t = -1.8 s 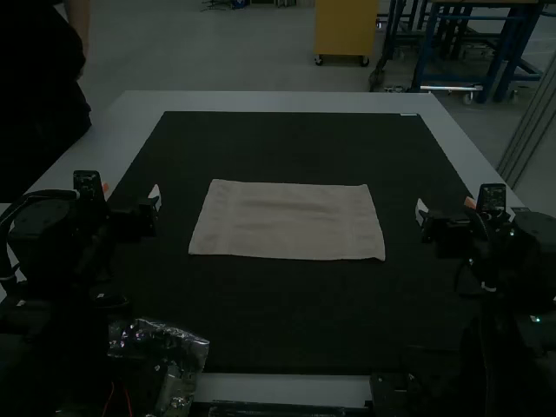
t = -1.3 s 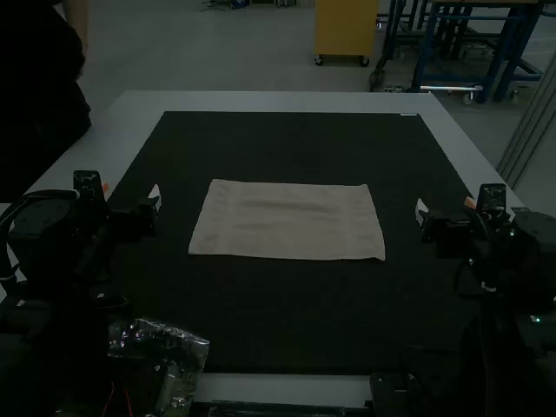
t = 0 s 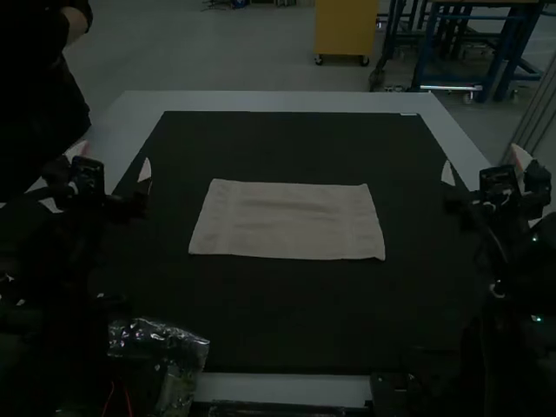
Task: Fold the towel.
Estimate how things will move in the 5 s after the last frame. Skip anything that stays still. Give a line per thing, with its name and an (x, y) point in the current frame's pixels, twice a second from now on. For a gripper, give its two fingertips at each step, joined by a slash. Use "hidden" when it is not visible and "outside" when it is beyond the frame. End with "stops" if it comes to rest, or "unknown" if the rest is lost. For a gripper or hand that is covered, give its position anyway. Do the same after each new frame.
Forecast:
robot's left gripper: (86, 151)/(145, 164) (84, 109)/(141, 119) (130, 155)/(170, 156) (167, 189)/(200, 191) (175, 197)/(206, 199) (180, 194)/(210, 195) (188, 193)/(217, 195) (191, 197)/(220, 199) (195, 198)/(217, 200) (208, 197)/(208, 197) (203, 188)/(203, 188)
robot's right gripper: (453, 168)/(514, 151) (461, 93)/(522, 83) (413, 186)/(452, 186) (385, 190)/(420, 189) (373, 201)/(405, 201) (362, 199)/(393, 199) (358, 199)/(387, 199) (356, 201)/(385, 200) (356, 200)/(382, 199) (370, 199)/(370, 199) (374, 188)/(374, 188)

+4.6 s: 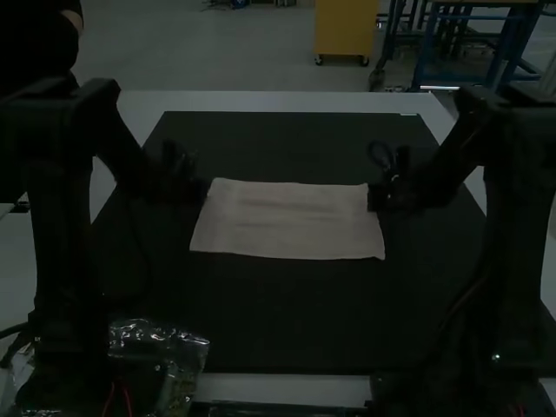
beige towel: (288, 219) (287, 221) (287, 224) (287, 228) (286, 232) (286, 236) (286, 236) (286, 236) (288, 236) (300, 230) (287, 231)
robot's left gripper: (208, 195)/(208, 195) (201, 187)/(201, 187) (196, 194)/(196, 194) (191, 205)/(191, 205) (187, 214)/(187, 214) (173, 233)/(195, 233) (161, 206)/(194, 204) (162, 208)/(195, 204) (162, 208)/(195, 204) (162, 205)/(195, 200) (162, 197)/(194, 193)
robot's right gripper: (370, 198)/(370, 198) (376, 184)/(376, 184) (380, 190)/(380, 190) (384, 205)/(384, 205) (387, 224)/(387, 224) (377, 238)/(404, 239) (373, 228)/(404, 228) (361, 237)/(391, 236) (367, 238)/(367, 238) (384, 210)/(384, 210) (326, 224)/(326, 224)

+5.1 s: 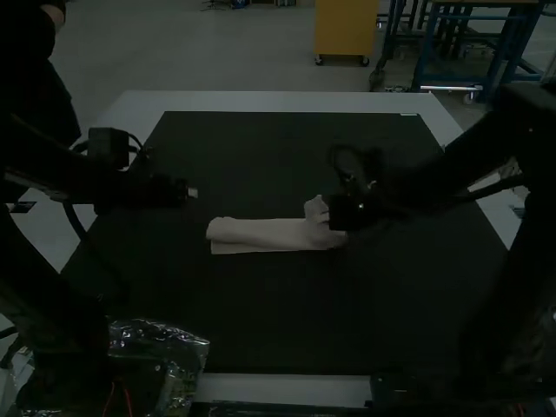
beige towel: (283, 231) (269, 229) (259, 229) stops
robot's left gripper: (161, 196)/(194, 192) (160, 195)/(193, 192) (160, 192)/(193, 189) (160, 196)/(193, 193) (159, 196)/(192, 193) (158, 194)/(192, 191) (158, 193)/(192, 190) (158, 193)/(192, 190) (158, 193)/(192, 190) (155, 171)/(189, 169) (145, 111)/(182, 108)
robot's right gripper: (318, 221)/(318, 221) (284, 210)/(284, 210) (256, 213)/(256, 213) (228, 222)/(246, 220) (213, 216)/(234, 215) (240, 200)/(255, 200) (257, 195)/(257, 195) (252, 216)/(252, 216) (249, 226)/(249, 226) (249, 217)/(249, 217) (273, 81)/(289, 87)

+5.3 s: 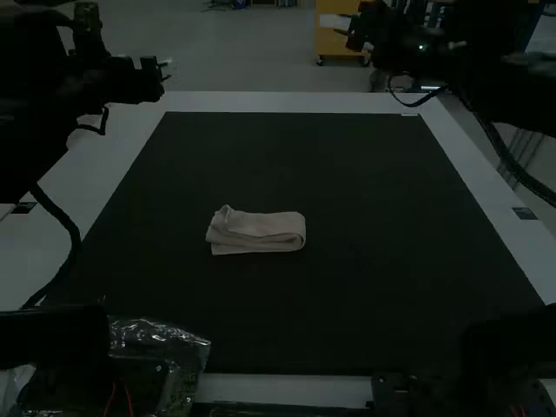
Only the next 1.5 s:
robot's left gripper: (121, 60)/(165, 59) (55, 29)/(116, 33) (10, 55)/(84, 61) (91, 149)/(145, 155)
robot's right gripper: (326, 23)/(352, 34) outside outside (441, 149)/(493, 145)

